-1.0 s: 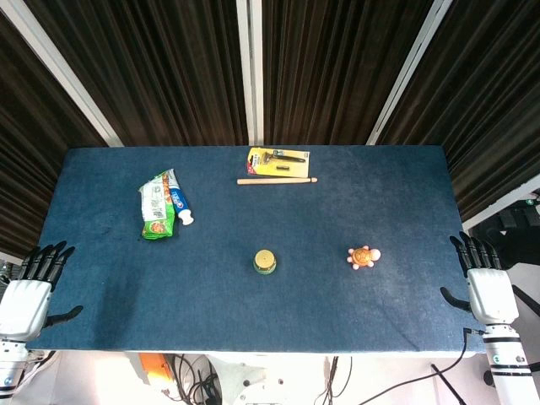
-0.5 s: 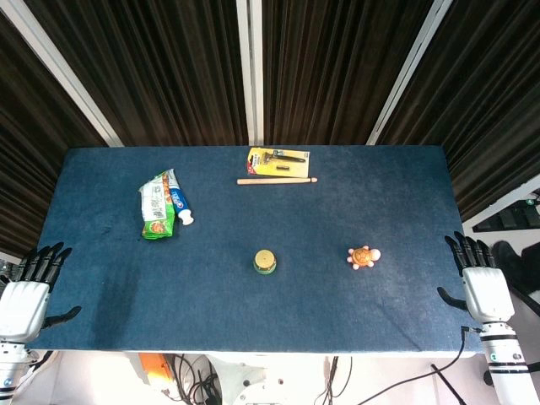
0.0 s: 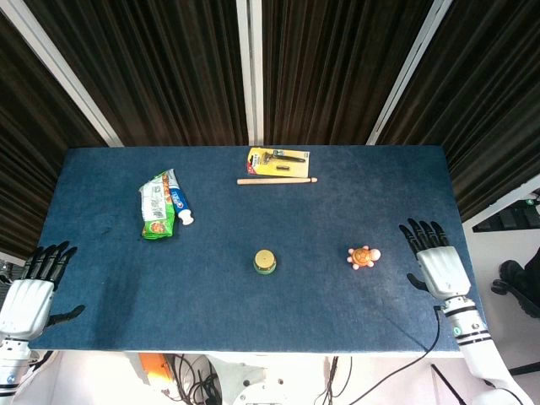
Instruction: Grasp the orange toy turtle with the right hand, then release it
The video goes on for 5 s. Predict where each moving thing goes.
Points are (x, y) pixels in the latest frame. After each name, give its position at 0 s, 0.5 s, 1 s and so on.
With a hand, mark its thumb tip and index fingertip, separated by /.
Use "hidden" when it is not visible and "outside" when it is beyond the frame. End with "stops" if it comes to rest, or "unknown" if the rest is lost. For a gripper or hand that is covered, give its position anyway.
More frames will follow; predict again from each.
right robot hand: (408, 275)/(400, 225) (374, 267)/(360, 224) (363, 263)/(352, 241) (362, 262)/(354, 239) (366, 267)/(353, 232) (363, 263)/(357, 243) (364, 260)/(360, 245) (368, 267)/(357, 231) (365, 268)/(354, 236) (362, 266)/(356, 246) (364, 267)/(360, 250)

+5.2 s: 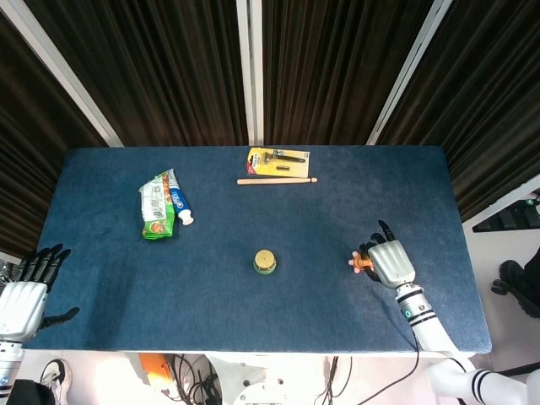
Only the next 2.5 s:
right robot hand: (365, 268)/(362, 251) (367, 274)/(354, 235) (366, 270)/(359, 244) (365, 265)/(363, 249) (371, 265)/(368, 235) (379, 268)/(373, 217)

